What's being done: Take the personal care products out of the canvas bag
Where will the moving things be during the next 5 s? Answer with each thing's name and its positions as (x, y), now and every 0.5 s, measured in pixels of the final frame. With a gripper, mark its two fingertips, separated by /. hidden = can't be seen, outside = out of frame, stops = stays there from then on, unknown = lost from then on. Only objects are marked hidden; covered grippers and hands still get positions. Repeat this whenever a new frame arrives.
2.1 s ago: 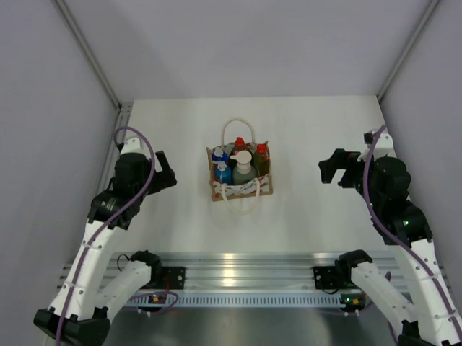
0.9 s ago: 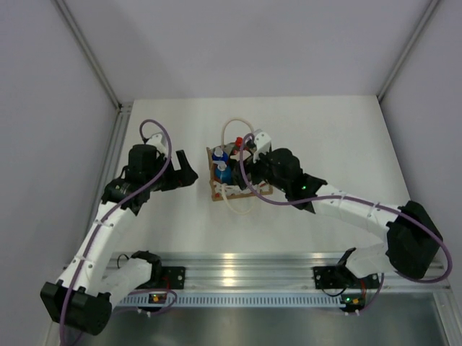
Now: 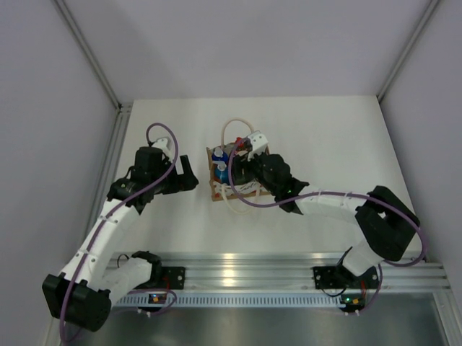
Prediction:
grey-green pump bottle: (244, 173) (244, 173) (244, 173) (244, 173) (246, 169) (251, 156) (265, 143) (294, 138) (305, 145) (301, 144) (297, 142)
robot's right gripper: (229, 162)/(244, 153) (231, 161)/(241, 155) (229, 162)/(239, 154) (230, 163)/(240, 155) (230, 160)/(240, 152) (231, 140)/(243, 132) (252, 117)/(265, 111) (290, 109)/(303, 106) (300, 121)/(313, 118) (294, 125)/(305, 122) (289, 124)/(299, 120)

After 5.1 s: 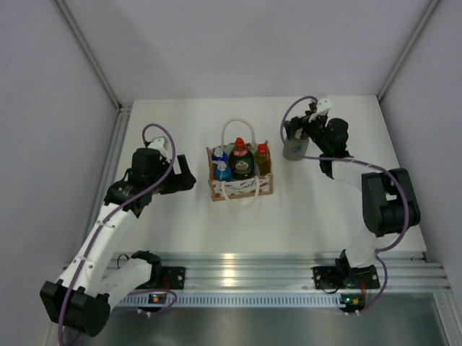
robot's left gripper: (170, 184)/(194, 180) (173, 185)/(197, 179) (187, 180)/(209, 175) (194, 179)/(208, 175) (200, 180)/(212, 176) stops
robot's right gripper: (283, 121)/(305, 112) (300, 101)/(327, 95) (284, 137)/(307, 134) (231, 165)/(250, 150) (244, 157)/(265, 150) (249, 155)/(266, 149) (251, 155)/(266, 151) (251, 158)/(266, 154) stops

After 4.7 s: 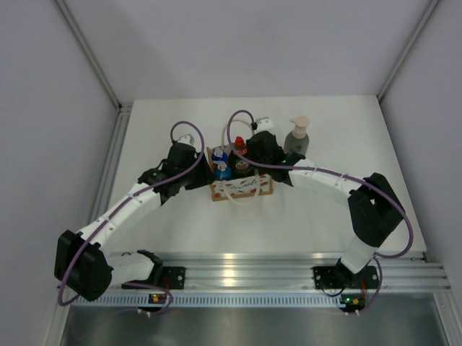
yellow bottle with red cap: (262, 164) (262, 164) (262, 163) (263, 157) (273, 149) (292, 151) (301, 167) (302, 174) (304, 176) stops
robot's right gripper: (253, 158)/(265, 155) (254, 158)/(265, 154) (256, 154)/(267, 150) (255, 138)/(267, 133) (265, 124)/(279, 119) (293, 118)/(308, 115) (296, 152)/(308, 149) (301, 155)/(312, 154) (305, 151)/(312, 151) (303, 142)/(320, 141) (285, 136)/(301, 132)

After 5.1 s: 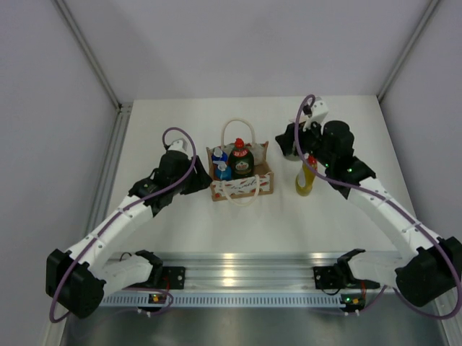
green bottle with red cap: (241, 161) (241, 161) (241, 161) (241, 161) (242, 161) (242, 161) (243, 161) (243, 159) (249, 148) (266, 132) (321, 121)
robot's right gripper: (276, 137)/(291, 131) (246, 147)/(256, 138) (232, 145)/(240, 135) (228, 140)/(235, 133) (228, 142)/(233, 137) (228, 142)/(233, 137) (230, 144)/(235, 140) (231, 143)/(236, 138) (233, 123)/(239, 118) (254, 101)/(262, 97) (326, 84)/(335, 83)

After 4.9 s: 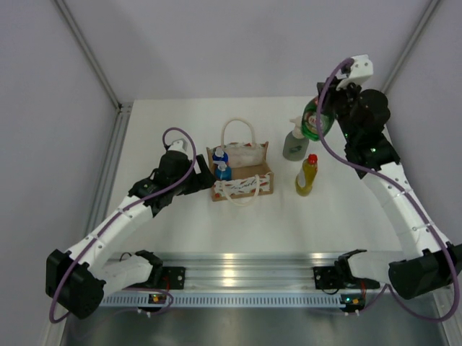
green bottle with red cap: (319, 116) (337, 153) (339, 154) (338, 159) stops
robot's left gripper: (194, 185)/(215, 179) (194, 185)/(215, 179) (194, 185)/(215, 179) (193, 184)/(214, 179) (191, 183)/(212, 178) (186, 181)/(208, 175) stops
robot's right gripper: (319, 83)/(328, 81) (342, 124)/(350, 125) (349, 129)/(356, 131) (345, 130)/(357, 132) (343, 119)/(362, 121) (277, 127)/(292, 121) (217, 165)/(231, 152) (214, 170)/(224, 161) (216, 167)/(223, 161) stops

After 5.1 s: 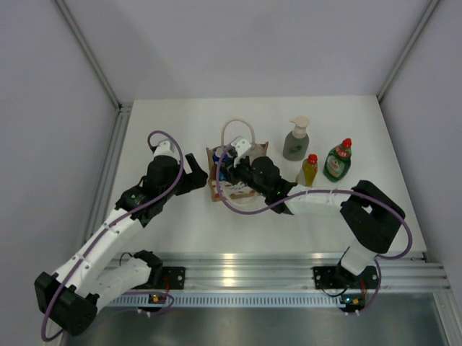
light blue pump bottle: (224, 176) (226, 177) (227, 172) (229, 164) (240, 163) (261, 178) (282, 192) (289, 203) stops
robot's left gripper: (183, 182)/(206, 175) (183, 182)/(206, 175) (183, 182)/(206, 175) (184, 182)/(206, 175) (187, 182)/(209, 175) (195, 182)/(216, 175) (196, 182)/(217, 175) (187, 177)/(210, 170) (181, 170)/(205, 164) (192, 153)/(215, 149) (205, 144)/(224, 143)
robot's right gripper: (217, 165)/(220, 163) (217, 166)/(220, 163) (217, 157)/(219, 154) (219, 148)/(222, 145) (231, 132)/(235, 129) (266, 133)/(271, 131) (286, 167)/(290, 165) (288, 185)/(291, 183) (287, 186)/(302, 181) (285, 182)/(309, 174) (288, 184)/(313, 174)

